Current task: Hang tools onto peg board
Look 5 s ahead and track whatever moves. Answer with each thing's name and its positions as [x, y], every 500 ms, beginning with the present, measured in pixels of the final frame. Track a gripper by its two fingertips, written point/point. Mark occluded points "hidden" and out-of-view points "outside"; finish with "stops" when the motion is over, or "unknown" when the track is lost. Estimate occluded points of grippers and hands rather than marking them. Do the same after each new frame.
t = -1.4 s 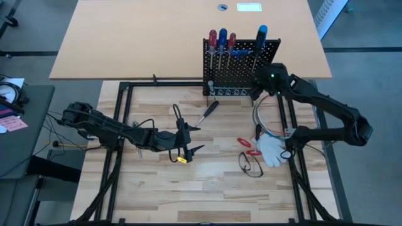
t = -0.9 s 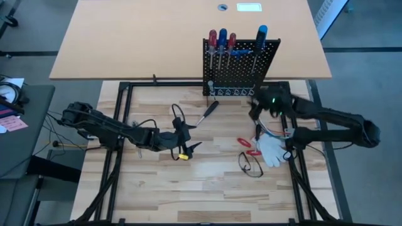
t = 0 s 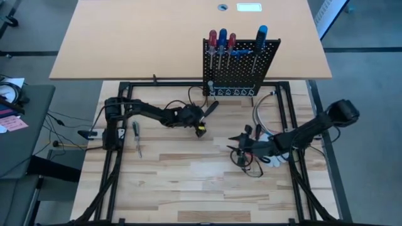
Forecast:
black-handled screwdriver: [208, 112] [207, 121] [206, 130] [206, 139] [206, 142] [207, 142] [219, 121] [222, 93] [220, 88] stops
robot's left gripper: [200, 118]/[204, 124] [197, 128]/[198, 129] [200, 138]/[200, 138] [204, 144]/[204, 145] [204, 144]/[204, 145] [204, 144]/[204, 145] [198, 140]/[199, 144] stops
robot's right gripper: [227, 145]/[229, 139] [226, 144]/[228, 137] [223, 142]/[227, 134] [210, 140]/[212, 130] [213, 148]/[213, 137] [207, 143]/[207, 137] [211, 122]/[213, 116] [218, 86]/[222, 82] [216, 85]/[219, 81] [218, 85]/[221, 81] [216, 87]/[224, 79]

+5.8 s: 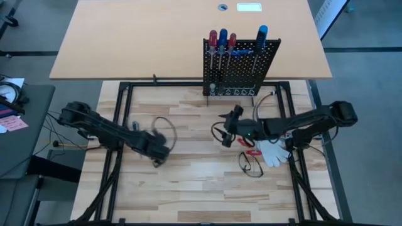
gray-handled screwdriver: [137, 137] [137, 137] [157, 134] [195, 137] [202, 146] [202, 146] [207, 143] [212, 136] [215, 137] [216, 137] [224, 122]
robot's left gripper: [154, 147]/[156, 151] [136, 147]/[143, 152] [147, 145]/[148, 145] [181, 137]/[181, 137] [193, 150]/[193, 151] [194, 149]/[194, 152] [205, 144]/[205, 144] [204, 139]/[204, 139] [206, 141]/[206, 141] [206, 142]/[206, 142] [199, 136]/[201, 141]
robot's right gripper: [215, 126]/[219, 115] [213, 124]/[218, 112] [213, 128]/[217, 116] [217, 136]/[221, 126] [217, 137]/[220, 126] [218, 141]/[221, 130] [219, 147]/[221, 137] [222, 134]/[227, 125] [219, 143]/[221, 132] [219, 139]/[219, 133] [224, 118]/[226, 114]

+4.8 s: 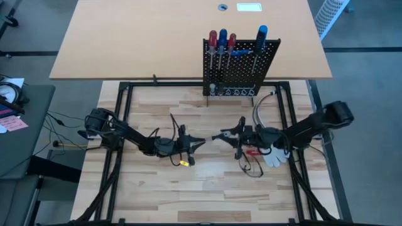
gray-handled screwdriver: [217, 137] [234, 99] [232, 90] [231, 90] stops
robot's left gripper: [205, 140]/[206, 142] [198, 136]/[200, 141] [197, 137]/[199, 142] [197, 137]/[199, 142] [197, 137]/[199, 142] [197, 137]/[199, 142] [197, 140]/[199, 145] stops
robot's right gripper: [220, 134]/[221, 130] [229, 95]/[233, 91] [228, 86]/[231, 82] [228, 88]/[231, 84] [228, 86]/[231, 83] [225, 88]/[233, 79] [233, 115]/[239, 104] [247, 144]/[254, 136] [244, 146]/[249, 137] [245, 146]/[248, 137] [247, 142]/[248, 139]

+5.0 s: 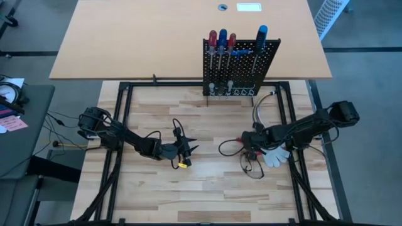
red T-handle hex key: [243, 142] hidden [241, 105] [241, 105] [235, 109] [220, 134] [211, 141] [206, 142] [203, 143] [205, 141] [206, 139]
robot's left gripper: [197, 140]/[199, 145] [197, 140]/[199, 145] [197, 141]/[199, 146] [197, 141]/[199, 146] [197, 141]/[199, 146] [198, 141]/[199, 146] [203, 143]/[205, 150] [199, 137]/[202, 144] [201, 141]/[202, 146] [201, 139]/[201, 143] [205, 134]/[205, 137]
robot's right gripper: [247, 142]/[248, 139] [241, 118]/[241, 118] [242, 120]/[243, 117] [243, 116]/[246, 113] [243, 122]/[243, 122] [231, 144]/[231, 144] [221, 151]/[221, 151] [216, 152]/[216, 152] [213, 151]/[213, 151] [213, 151]/[214, 149] [211, 141]/[214, 133]

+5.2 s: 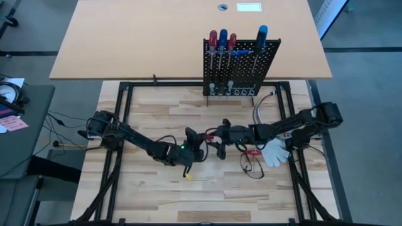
red T-handle hex key: [207, 139] [208, 137] [222, 123] [241, 100] [240, 90] stops
robot's left gripper: [204, 134]/[204, 137] [204, 134]/[204, 136] [193, 124]/[195, 133] [190, 129]/[193, 137] [190, 129]/[193, 137] [190, 129]/[193, 137] [190, 129]/[193, 138] [190, 129]/[193, 138] [194, 132]/[196, 141] stops
robot's right gripper: [206, 144]/[208, 136] [207, 138]/[208, 136] [220, 126]/[221, 125] [246, 95]/[247, 94] [241, 89]/[242, 88] [239, 91]/[241, 89] [238, 92]/[244, 88] [240, 133]/[241, 125] [249, 157]/[249, 147] [252, 155]/[252, 146] [249, 150]/[249, 147]

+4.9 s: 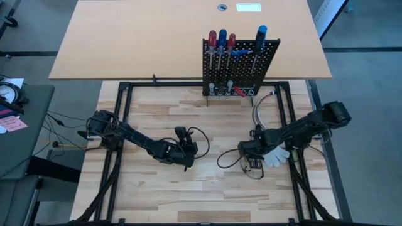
red T-handle hex key: hidden hidden hidden [243, 134] [241, 132] [239, 128] [247, 105] [247, 105] [247, 104] [241, 114] [219, 127]
black-framed safety glasses: [251, 166] [236, 153] [232, 153] stops
robot's right gripper: [251, 152]/[251, 149] [235, 125]/[235, 125] [238, 129]/[239, 125] [246, 140]/[250, 132] [244, 136]/[246, 133] [243, 129]/[244, 127] [239, 123]/[240, 122] [247, 117]/[250, 113] [253, 117]/[256, 114] [251, 120]/[251, 120] [227, 134]/[227, 134]

